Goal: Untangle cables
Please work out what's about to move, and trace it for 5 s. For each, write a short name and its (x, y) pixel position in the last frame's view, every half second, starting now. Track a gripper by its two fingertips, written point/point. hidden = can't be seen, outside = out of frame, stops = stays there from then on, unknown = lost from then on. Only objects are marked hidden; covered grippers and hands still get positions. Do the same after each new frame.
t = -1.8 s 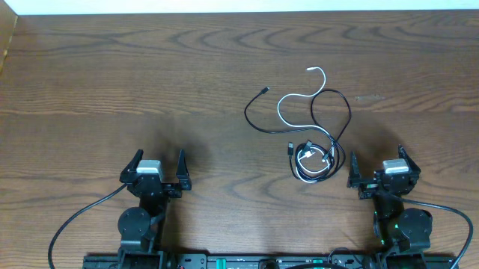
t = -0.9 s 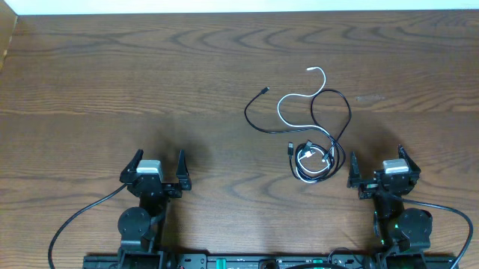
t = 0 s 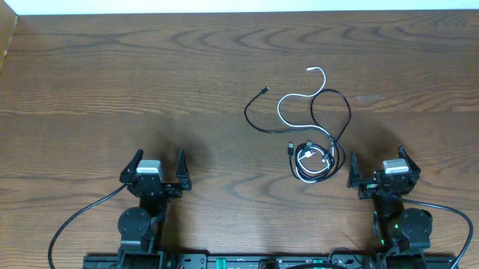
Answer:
left gripper: (141, 149)/(182, 149) (142, 151)/(181, 149) (147, 152)/(185, 150) (159, 155)/(193, 154) (174, 139)/(206, 138) (202, 128)/(232, 130) (247, 130)/(275, 137) (285, 142)/(307, 151) (293, 147)/(314, 156) (299, 149)/(311, 154) (304, 151)/(309, 154)
right gripper: (352, 152)/(400, 145) (352, 152)/(400, 146) (351, 149)/(396, 144) (348, 153)/(387, 151) (344, 152)/(381, 151) (343, 151)/(379, 150) (364, 156)/(396, 162) (371, 158)/(402, 166) stops

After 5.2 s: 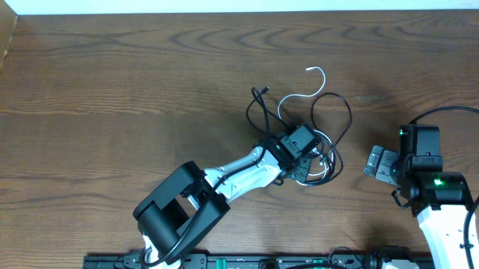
white cable: (308, 136) (296, 133) (293, 130) (289, 128) (297, 126) (305, 124) (309, 124) (309, 125) (309, 126) (301, 126) (296, 127)
short black cable: (299, 146) (280, 139) (275, 132) (271, 126) (281, 127) (293, 128) (296, 128) (298, 128) (298, 129) (293, 129) (287, 127)
long black cable: (324, 143) (311, 143) (299, 145) (287, 148) (296, 148) (307, 148) (309, 148) (310, 148) (309, 147) (294, 142) (284, 137)
left gripper: (305, 152)/(309, 154) (281, 136)/(284, 139) (270, 133)/(274, 135) (259, 129)/(263, 132) (245, 130)/(250, 132) (235, 132)/(241, 134) (259, 141)/(269, 146) (280, 142)/(292, 150) (287, 145)/(292, 149) (261, 135)/(265, 138) (254, 130)/(258, 133)
right gripper: (368, 156)/(399, 164) (346, 145)/(373, 151) (325, 142)/(347, 144) (305, 139)/(321, 137) (309, 143)/(326, 141) (313, 146)/(331, 144) (325, 147)/(342, 146) (332, 141)/(349, 143) (334, 140)/(349, 144) (330, 143)/(343, 148) (317, 146)/(327, 152)

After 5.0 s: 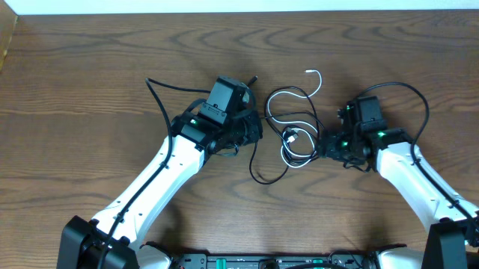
white cable: (296, 127) (296, 127) (296, 127) (294, 130) (292, 138) (284, 139) (280, 138) (280, 138) (279, 139) (277, 143) (290, 147)
short black cable: (287, 127) (285, 127) (285, 127) (283, 130) (280, 137) (267, 137) (263, 135) (263, 135) (265, 136) (272, 139) (278, 137)
long black cable: (284, 137) (277, 140) (275, 140) (273, 143) (265, 158) (256, 173) (254, 173) (255, 172) (255, 170) (256, 166) (266, 169)
left gripper: (254, 130)/(258, 133) (228, 136)/(239, 140) (225, 136)/(235, 140) (224, 137)/(234, 142) (225, 140)/(242, 145) (239, 146)/(257, 150) (251, 152)/(269, 157) (257, 151)/(270, 157) (259, 146)/(264, 149) (230, 127)/(235, 130) (186, 113)/(193, 117)
right gripper: (317, 146)/(327, 152) (311, 147)/(321, 152) (308, 153)/(315, 158) (307, 158)/(311, 161) (308, 162)/(311, 164) (295, 156)/(298, 160) (284, 152)/(285, 156) (285, 153)/(286, 157) (293, 157)/(295, 160) (313, 158)/(315, 162) (323, 155)/(325, 158)

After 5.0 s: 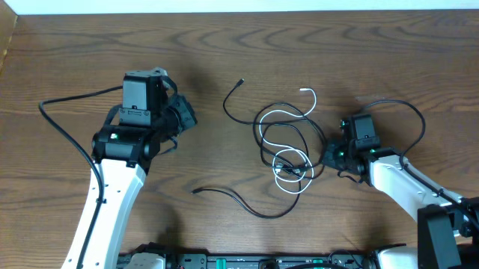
white cable: (290, 147) (281, 147) (281, 147) (281, 147) (281, 147) (273, 140) (262, 131) (255, 126) stops
short black cable: (278, 137) (262, 134) (262, 134) (262, 134) (262, 134) (253, 127) (243, 118) (237, 112) (237, 113) (238, 111) (240, 108)
long black cable: (266, 169) (259, 173) (259, 173) (259, 173) (259, 173) (255, 147) (251, 115) (249, 96) (252, 95) (258, 94) (265, 93)
left gripper: (186, 113)/(193, 117) (198, 132)/(210, 137) (219, 136)/(237, 140) (223, 134)/(236, 137) (227, 131)/(235, 134) (234, 107)/(240, 109) (242, 76)/(247, 80) (248, 56)/(253, 60) (255, 54)/(259, 59) (263, 58)/(268, 63) (269, 64)/(274, 69)
right gripper: (323, 155)/(325, 158) (303, 143)/(305, 148) (299, 151)/(303, 158) (301, 153)/(306, 159) (303, 155)/(308, 161) (297, 148)/(304, 154) (289, 138)/(298, 145) (272, 135)/(286, 142) (254, 133)/(272, 142) (257, 113)/(270, 121) (266, 84)/(270, 88)

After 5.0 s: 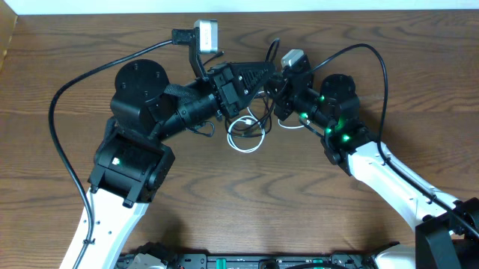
white cable: (256, 125) (254, 125) (255, 126) (300, 118) (307, 116) stops
short black cable: (240, 108) (240, 112) (241, 115) (279, 117) (289, 117) stops
long black cable: (265, 93) (272, 106) (322, 100) (399, 87) (390, 74) (397, 70) (464, 117) (468, 146) (466, 136) (458, 136) (456, 135)
left gripper: (269, 64)/(274, 69) (251, 84)/(255, 90) (225, 103)/(234, 108) (214, 109)/(230, 114) (213, 111)/(230, 116) (213, 111)/(230, 116) (213, 112)/(229, 117) (212, 114)/(228, 118) (212, 114)/(228, 118) (211, 115)/(228, 119) (206, 124)/(223, 128)
right gripper: (266, 84)/(270, 88) (285, 104)/(288, 109) (338, 99)/(341, 104) (411, 89)/(414, 93) (403, 49)/(405, 53) (419, 40)/(421, 45) outside outside outside (396, 86)/(400, 93) (339, 99)/(348, 106)

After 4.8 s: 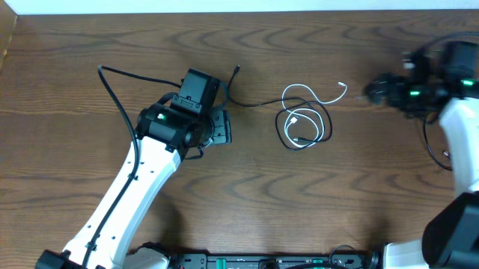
white cable: (306, 116) (306, 116) (306, 116) (303, 115) (301, 109) (302, 105) (302, 105) (302, 105) (303, 103) (306, 97) (309, 91)
short black cable: (290, 117) (290, 117) (290, 117) (283, 116) (278, 109) (276, 105) (275, 105) (275, 105) (276, 103) (280, 95) (284, 88)
left gripper: (210, 120)/(227, 124) (201, 130)/(218, 134) stops
right gripper: (364, 89)/(371, 96) (302, 114)/(313, 120) (305, 114)/(319, 114) (305, 112)/(313, 113) (303, 101)/(307, 102) (306, 80)/(311, 84) (301, 76)/(310, 79) (298, 86)/(310, 85) (298, 91)/(311, 89) (301, 85)/(311, 84) (304, 79)/(311, 80)

